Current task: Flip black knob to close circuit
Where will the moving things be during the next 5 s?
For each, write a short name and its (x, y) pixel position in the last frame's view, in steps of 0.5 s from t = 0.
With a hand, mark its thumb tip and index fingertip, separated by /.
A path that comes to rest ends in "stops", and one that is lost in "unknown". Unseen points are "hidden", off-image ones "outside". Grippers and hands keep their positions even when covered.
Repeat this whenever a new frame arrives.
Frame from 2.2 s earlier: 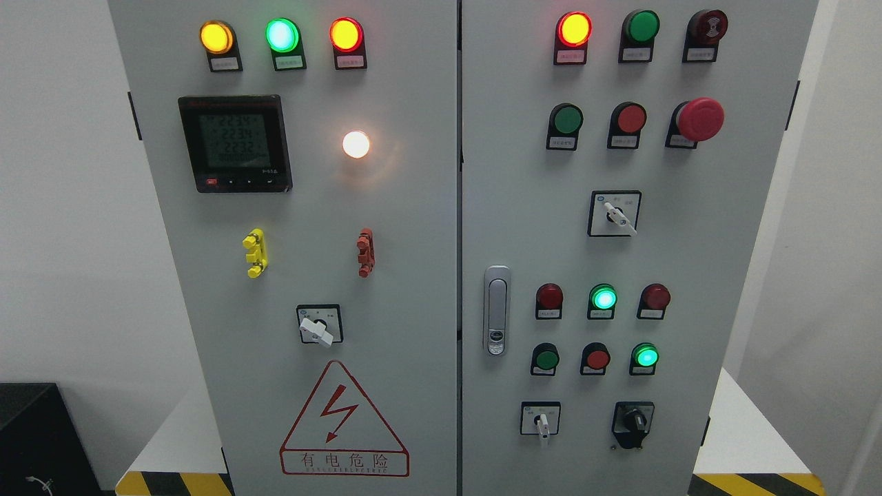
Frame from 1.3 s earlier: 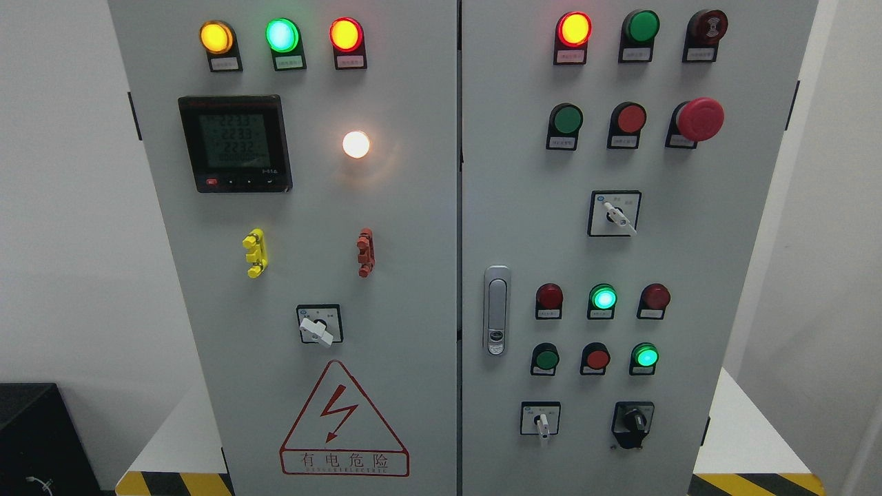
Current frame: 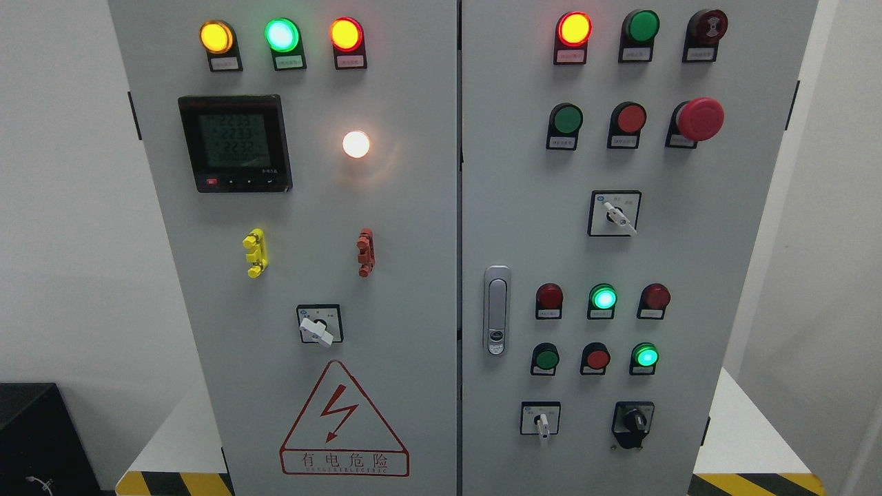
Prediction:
robot hand: outside outside outside outside outside outside outside outside outside (600, 466)/(651, 467) (612, 453)/(663, 455)

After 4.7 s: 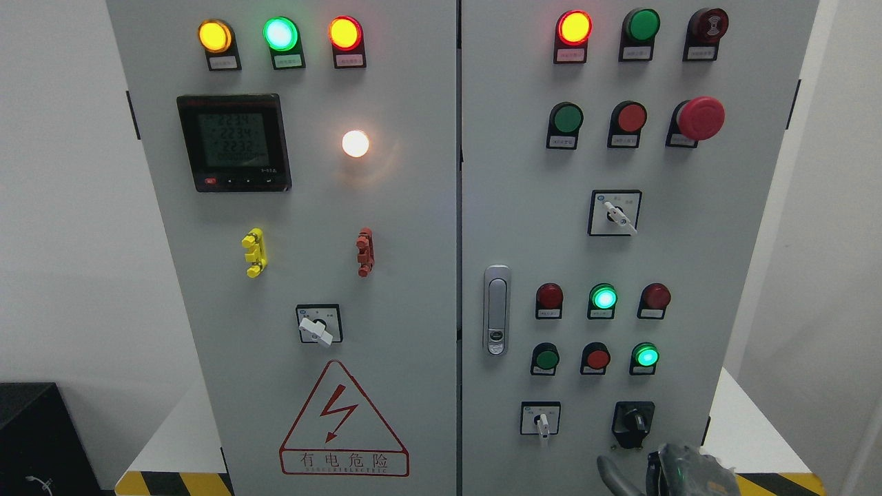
robot hand: (602, 459)/(653, 460) (619, 448)/(671, 451) (621, 442)/(672, 446) (622, 439)/(673, 443) (622, 438)/(674, 441) (624, 437)/(677, 441) (626, 436)/(681, 440) (629, 435)/(684, 439) stops

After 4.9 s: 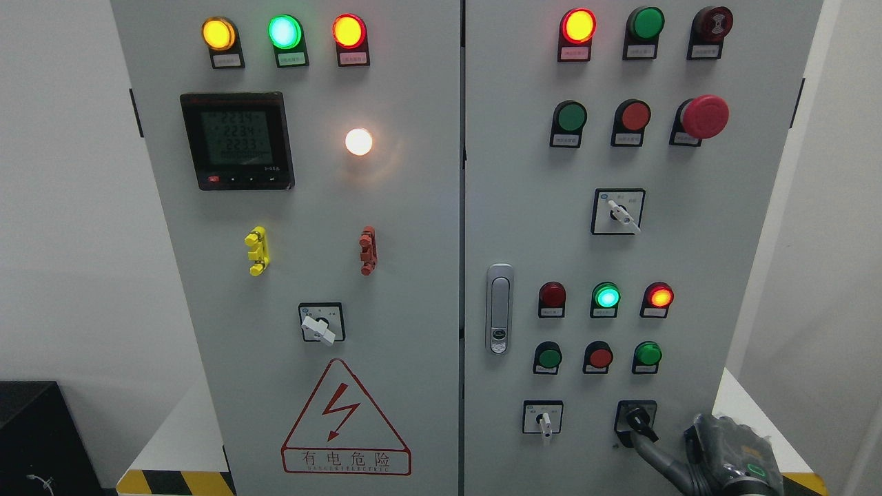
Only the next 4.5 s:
robot hand: (635, 434)/(689, 437) (635, 435)/(690, 437) (635, 435)/(690, 437) (631, 434)/(685, 437) (623, 435)/(675, 438) (613, 441)/(664, 441) (608, 453)/(660, 450) (613, 466)/(662, 460) (634, 473)/(654, 476) (643, 470)/(636, 491)

